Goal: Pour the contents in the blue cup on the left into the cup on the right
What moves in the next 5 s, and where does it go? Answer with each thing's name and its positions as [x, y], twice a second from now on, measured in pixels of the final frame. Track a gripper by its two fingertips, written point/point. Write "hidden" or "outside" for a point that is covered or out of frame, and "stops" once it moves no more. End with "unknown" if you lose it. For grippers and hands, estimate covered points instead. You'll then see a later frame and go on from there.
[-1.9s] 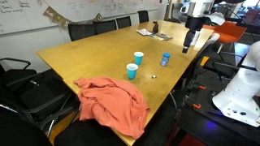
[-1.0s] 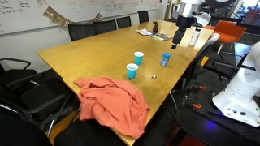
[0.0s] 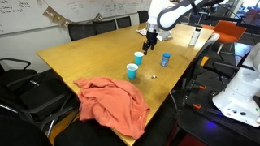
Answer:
blue plastic cup: [132, 71] [132, 71] [132, 71] [132, 71] [132, 71] [132, 71] [131, 70] [130, 66] [137, 52] [148, 42] [150, 42]
gripper: [151, 50]/[145, 54] [149, 53]/[143, 56] [145, 59]/[138, 61] [144, 62]/[136, 64] [141, 64]/[134, 65] [138, 66]/[134, 67] [135, 68]/[135, 68] [133, 64]/[133, 64] [141, 49]/[141, 49] [152, 38]/[152, 38] [154, 37]/[154, 37]

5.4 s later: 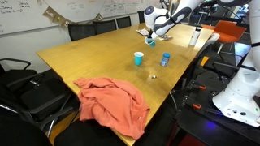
blue plastic cup: [150, 42] hidden hidden hidden hidden hidden [146, 44] stops
gripper: [153, 38]/[153, 38] [153, 39]/[153, 39] [148, 42]/[148, 42] [145, 43]/[145, 43] [144, 43]/[144, 44] stops

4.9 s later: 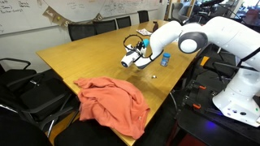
blue plastic cup: [145, 44] [144, 44] [144, 43] [143, 41] hidden hidden [134, 41] [131, 48] [129, 55] [129, 59] [129, 64]
gripper: [142, 43]/[142, 44] [142, 43]/[142, 44] [141, 43]/[142, 43] [141, 41]/[141, 42] [139, 37]/[139, 37] [137, 36]/[137, 36] [137, 37]/[136, 38] [134, 43]/[133, 43] [131, 53]/[131, 53] [132, 54]/[132, 55] [133, 61]/[132, 61]

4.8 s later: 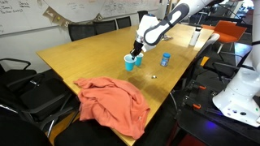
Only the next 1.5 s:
blue plastic cup: [130, 62] [128, 66] [129, 68] [129, 69]
gripper: [133, 59]/[133, 59] [132, 63]/[131, 63] [131, 65]/[131, 65] [132, 66]/[132, 67]

